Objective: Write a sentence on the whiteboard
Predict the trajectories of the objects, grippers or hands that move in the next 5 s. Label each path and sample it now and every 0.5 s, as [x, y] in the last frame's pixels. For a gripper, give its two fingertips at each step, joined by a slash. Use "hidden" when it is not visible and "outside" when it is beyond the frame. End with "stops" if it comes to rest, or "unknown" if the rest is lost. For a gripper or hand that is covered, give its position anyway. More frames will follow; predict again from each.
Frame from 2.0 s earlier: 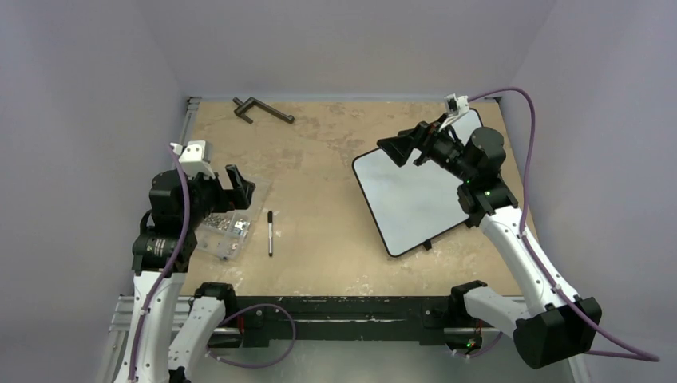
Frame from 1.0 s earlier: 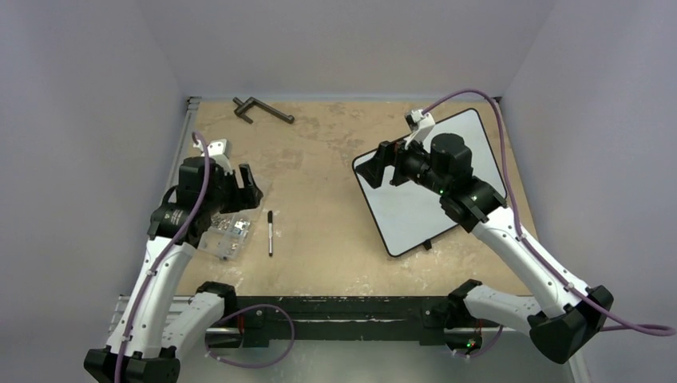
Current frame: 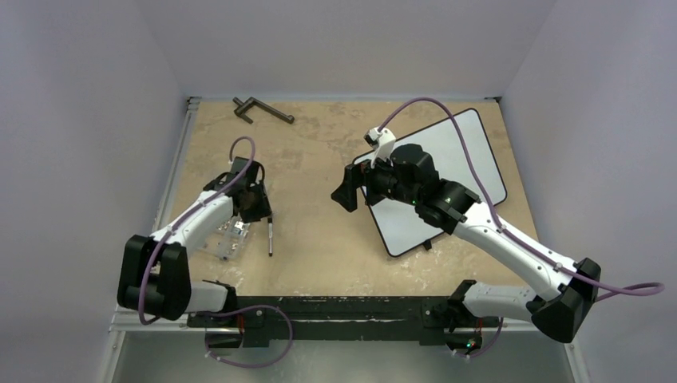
white marker pen: [270, 234] [272, 233] [277, 232] [275, 233] [278, 232] [293, 228] [297, 226] [298, 225] [299, 223] [303, 208] [302, 202]
black marker cap: [270, 217] hidden hidden hidden hidden hidden hidden hidden [297, 207] [297, 193] [291, 188]
robot's left gripper: [261, 218]/[270, 216] [267, 224]/[272, 223] [276, 217]/[280, 216] [268, 220]/[282, 215] [273, 223]/[280, 221] [288, 222]/[291, 221] [290, 222]/[300, 219] [292, 216]/[300, 214] [297, 212]/[298, 212] [298, 192]/[299, 192] [294, 192]/[295, 191]
robot's right gripper: [332, 195]/[358, 181] [333, 194]/[359, 181] [339, 193]/[366, 179] [341, 194]/[368, 181] [342, 197]/[369, 184] [343, 199]/[370, 185] [343, 199]/[370, 186] [344, 201]/[371, 187] [344, 204]/[371, 190] [324, 218]/[346, 204] [304, 215]/[322, 204]

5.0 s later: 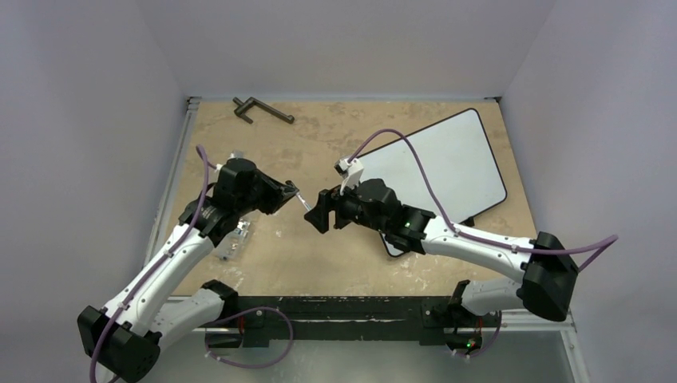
white marker pen: [303, 202] [300, 203] [302, 206] [302, 216] [308, 215] [310, 208] [312, 199] [309, 189] [304, 182] stops
black marker cap: [292, 188] [284, 191] [290, 194] [287, 208] [292, 208] [291, 201] [289, 192] [288, 184] [285, 178] stops
robot's left gripper: [295, 191]/[296, 190] [288, 194]/[288, 193] [276, 202]/[286, 186] [285, 196]/[293, 194] [290, 199]/[296, 203] [295, 202]/[296, 203] [293, 191]/[294, 192] [291, 173]/[291, 173] [289, 168]/[289, 168] stops
robot's right gripper: [305, 216]/[324, 205] [300, 204]/[302, 203] [307, 208]/[308, 207] [308, 219]/[309, 217] [312, 217]/[312, 215] [312, 218]/[312, 216] [305, 227]/[313, 199] [305, 202]/[309, 188] [299, 187]/[301, 182] [296, 190]/[298, 182] [296, 195]/[297, 185]

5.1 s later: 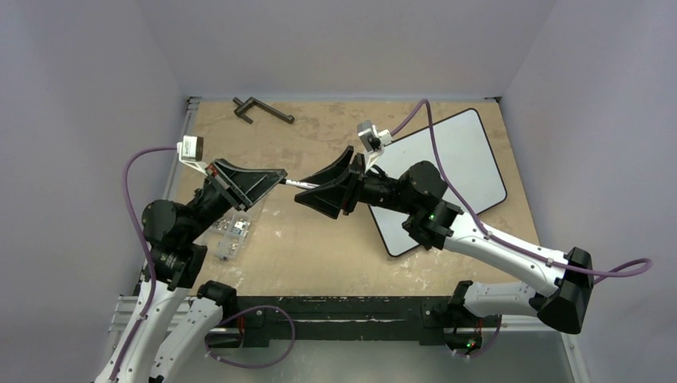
white marker pen: [299, 184] [296, 186] [292, 183] [289, 177] [286, 174] [285, 175] [286, 179] [288, 174] [289, 172] [290, 173] [298, 181]
black marker cap: [280, 180] [278, 182] [274, 179] [271, 174] [267, 171] [267, 171] [269, 174] [271, 170] [273, 167] [273, 168] [275, 176]
robot's left gripper: [284, 169]/[284, 169] [281, 171]/[280, 171] [278, 168]/[278, 167] [274, 162]/[273, 162] [271, 160]/[271, 159] [269, 158]/[269, 158] [271, 169]/[273, 167] [267, 168]/[268, 167] [269, 163]/[270, 162] [268, 161]/[268, 161] [267, 168]/[267, 167]
robot's right gripper: [295, 197]/[297, 185] [296, 195]/[297, 186] [292, 191]/[294, 183] [285, 183]/[287, 175] [281, 178]/[283, 173] [280, 173]/[280, 171] [281, 176]/[282, 174] [291, 173]/[291, 171] [291, 171]/[292, 170] [292, 171]/[292, 169] [304, 179]/[305, 177]

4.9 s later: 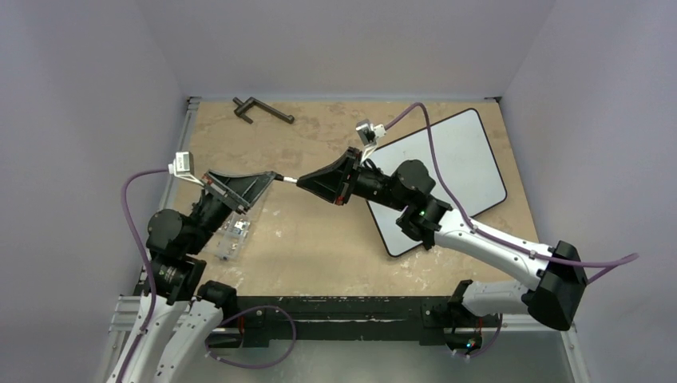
white marker pen: [295, 181] [318, 179] [342, 182] [365, 185] [376, 190] [383, 190] [409, 182] [441, 173] [439, 172] [435, 172] [431, 172]
black marker cap: [277, 177] [259, 170] [271, 194] [283, 218] [288, 224] [295, 223] stops
robot's left gripper: [272, 171]/[272, 170] [255, 168]/[255, 167] [272, 202]/[274, 201] [282, 218]/[284, 217] [279, 222]/[290, 218] [272, 211]/[294, 205] [298, 160]/[318, 161] [352, 147]/[366, 148] [375, 156]/[382, 156] [381, 164]/[381, 164] [370, 167]/[371, 167]
robot's right gripper: [300, 180]/[300, 178] [324, 180]/[325, 178] [352, 181]/[354, 180] [366, 184]/[368, 183] [374, 189]/[376, 188] [382, 188]/[384, 187] [408, 182]/[411, 182] [440, 171]/[442, 171] [439, 170]/[441, 170] [434, 170]/[436, 170] [430, 170]/[432, 170]

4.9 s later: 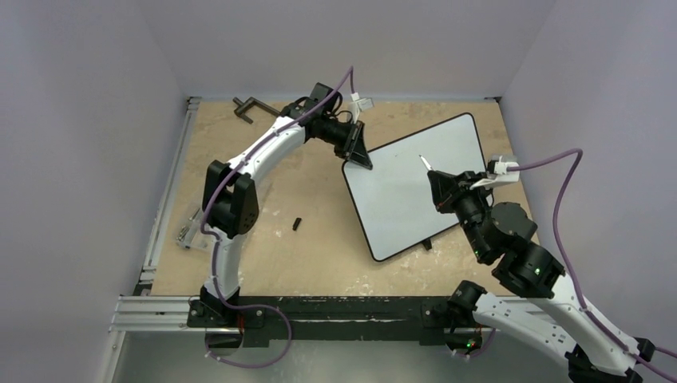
white marker pen: [432, 172] [430, 172] [429, 173] [441, 160] [452, 146] [462, 119] [476, 120] [476, 121] [474, 123] [472, 125] [467, 126]
robot's left gripper: [371, 167]/[372, 167] [374, 169]/[375, 169] [382, 167]/[382, 167] [369, 165]/[380, 168] [364, 147]/[377, 159] [414, 209]/[419, 221] [447, 232]/[451, 243] [440, 241]/[442, 247] [433, 241]/[434, 249] [421, 242]/[421, 243] [400, 239]/[400, 239]
robot's right gripper: [430, 170]/[433, 170] [428, 170]/[431, 170] [428, 171]/[431, 171] [429, 170]/[432, 171] [450, 142]/[453, 143] [461, 116]/[464, 116] [476, 117]/[479, 118] [474, 119]/[477, 119] [471, 121]/[474, 121] [471, 123]/[474, 124] [467, 125]/[470, 126]

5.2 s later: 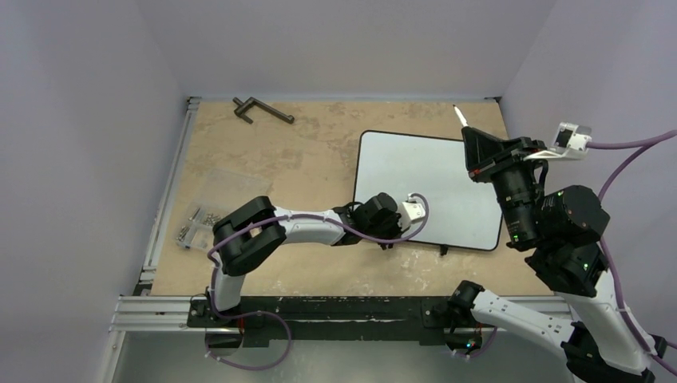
white marker pen: [465, 127] [453, 131] [452, 133] [452, 135] [453, 137] [449, 143] [441, 146] [433, 150] [428, 160] [424, 169] [421, 177]
black-framed whiteboard: [426, 190] [421, 197] [417, 204] [416, 205] [416, 205] [416, 205] [416, 205] [416, 206] [416, 209] stops
robot's left gripper: [396, 238]/[397, 239] [379, 236]/[379, 237] [371, 246]/[371, 246] [349, 249]/[356, 257] [375, 162]/[385, 179] [394, 145]/[400, 161] [399, 130]/[409, 150] [395, 137]/[404, 153] [374, 160]/[381, 174] [364, 174]/[371, 187] [364, 184]/[368, 189]
robot's right gripper: [465, 125]/[468, 126] [452, 130]/[455, 131] [450, 132]/[453, 132] [452, 133]/[454, 134] [453, 135]/[456, 135] [448, 141]/[451, 141] [441, 144]/[444, 144] [430, 146]/[433, 146] [427, 147]/[430, 147] [420, 155]/[422, 155] [419, 182]/[421, 181]

